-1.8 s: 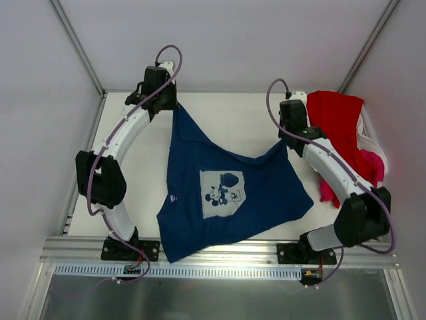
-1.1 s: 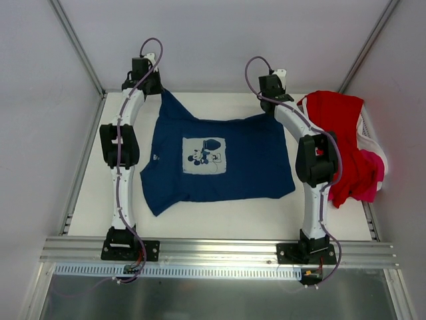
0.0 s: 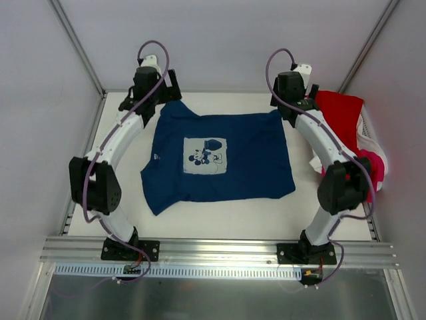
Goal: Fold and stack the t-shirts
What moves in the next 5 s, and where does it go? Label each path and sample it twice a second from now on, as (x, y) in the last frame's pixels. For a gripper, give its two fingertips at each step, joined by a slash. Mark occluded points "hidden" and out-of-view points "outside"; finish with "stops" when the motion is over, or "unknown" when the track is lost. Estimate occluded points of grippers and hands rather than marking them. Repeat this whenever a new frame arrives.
robot's left gripper: (156, 95)/(177, 90) (165, 170)/(182, 166) (165, 178)/(176, 173) (168, 185)/(176, 181) (152, 188)/(170, 179) (157, 222)/(173, 215) (155, 218)/(170, 211) (154, 214)/(161, 210) (157, 208)/(157, 208) (161, 187)/(161, 187) (151, 169)/(151, 169)
robot's right gripper: (282, 99)/(305, 105) (222, 133)/(243, 131) (187, 105)/(205, 106) (183, 122)/(197, 125) (218, 139)/(237, 139) (242, 163)/(264, 164) (245, 167)/(266, 168) (244, 169)/(265, 169) (244, 171)/(265, 171) stops

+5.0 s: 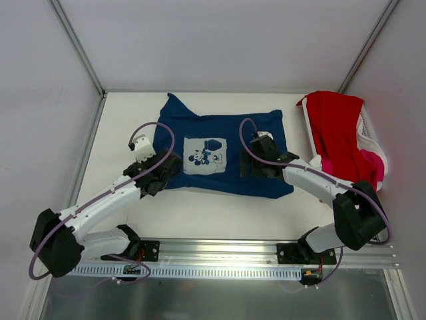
robot's left gripper: (151, 170)/(151, 170) (155, 152)/(175, 144) (151, 180)/(172, 171) (151, 194)/(170, 183) (154, 187)/(171, 176) (159, 186)/(162, 184) (159, 188)/(159, 188) (162, 177)/(162, 177) (170, 185)/(170, 185) (175, 200)/(175, 200) (170, 221)/(184, 212)
robot's right gripper: (242, 172)/(263, 172) (240, 173)/(261, 173) (239, 174)/(260, 173) (238, 176)/(259, 175) (237, 177)/(258, 176) (237, 177)/(257, 176) (236, 178)/(257, 176) (235, 179)/(256, 177) (235, 179)/(256, 177) (234, 180)/(256, 177) (242, 188)/(264, 184)

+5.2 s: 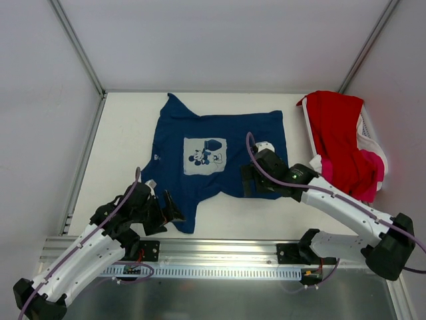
robot's left gripper: (168, 229)/(185, 218) (163, 216)/(181, 206) (161, 214)/(179, 204) (160, 211)/(179, 202) (160, 210)/(179, 200) (159, 208)/(178, 199) (158, 208)/(177, 198) (155, 196)/(175, 188) (152, 177)/(173, 171) (150, 185)/(170, 179) (151, 187)/(172, 181)
robot's right gripper: (245, 189)/(268, 184) (256, 181)/(264, 181) (266, 184)/(266, 184) (289, 193)/(289, 193) (279, 183)/(279, 183) (262, 184)/(262, 184) (280, 189)/(280, 189) (257, 171)/(275, 180) (188, 107)/(204, 112) (184, 104)/(196, 111) (181, 103)/(193, 110)

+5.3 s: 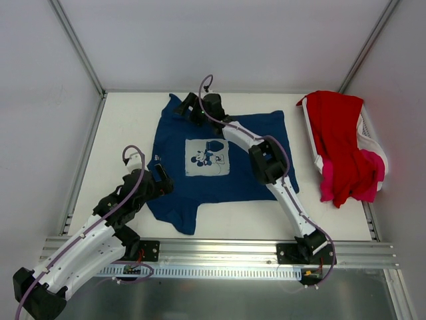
robot's left gripper: (151, 187)/(172, 181) (151, 188)/(171, 181) (151, 189)/(171, 183) (151, 194)/(171, 187) (154, 196)/(173, 189) (153, 193)/(173, 186) (172, 208)/(192, 204) (159, 223)/(173, 216) (147, 219)/(162, 209) (165, 208)/(177, 201) (167, 208)/(183, 200)
robot's right gripper: (174, 109)/(186, 116) (169, 113)/(182, 120) (177, 107)/(191, 115) (189, 98)/(202, 107) (201, 85)/(216, 94) (244, 63)/(265, 71) (247, 140)/(271, 140) (259, 161)/(283, 161) (260, 174)/(283, 174) (263, 186)/(286, 185) (264, 186)/(287, 185)

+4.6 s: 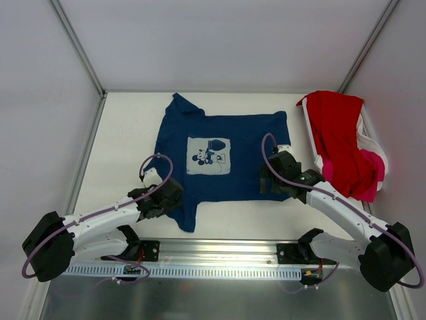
robot's left gripper: (166, 207)/(178, 201) (167, 209)/(186, 199) (168, 204)/(187, 194) (165, 220)/(182, 211) (165, 218)/(181, 210) (169, 215)/(181, 209) (170, 215)/(180, 210) (172, 214)/(177, 212) (174, 213)/(175, 213) (175, 213)/(175, 213) (177, 209)/(177, 209)
robot's right gripper: (263, 186)/(286, 185) (264, 186)/(287, 186) (263, 186)/(286, 186) (263, 187)/(286, 187) (262, 189)/(284, 189) (261, 190)/(284, 189) (261, 190)/(284, 189) (260, 191)/(283, 190) (260, 192)/(283, 191) (260, 193)/(283, 192) (272, 198)/(294, 208)

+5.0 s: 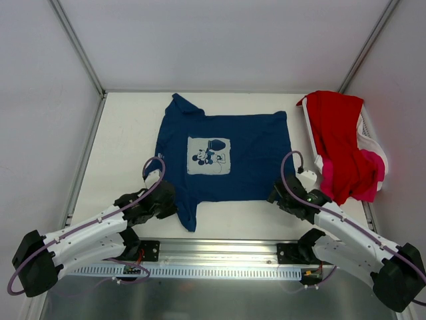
navy blue Mickey Mouse t-shirt: (217, 160) (217, 160) (217, 160) (217, 160) (218, 160) (218, 161) (226, 161) (225, 154) (224, 150) (224, 146) (224, 145)
robot's left gripper: (177, 209)/(177, 209) (175, 207)/(175, 207) (172, 208)/(172, 208) (171, 209)/(171, 209) (171, 208)/(171, 208) (173, 205)/(173, 205) (176, 185)/(176, 185) (162, 167)/(162, 167) (164, 155)/(164, 155) (168, 139)/(168, 139) (161, 137)/(179, 130)
robot's right gripper: (273, 197)/(294, 208) (271, 194)/(286, 203) (275, 194)/(280, 197) (272, 188)/(290, 199) (281, 190)/(287, 195) (283, 197)/(283, 197) (290, 194)/(290, 194) (290, 190)/(290, 190) (290, 175)/(290, 175) (288, 160)/(288, 160) (277, 148)/(295, 159)

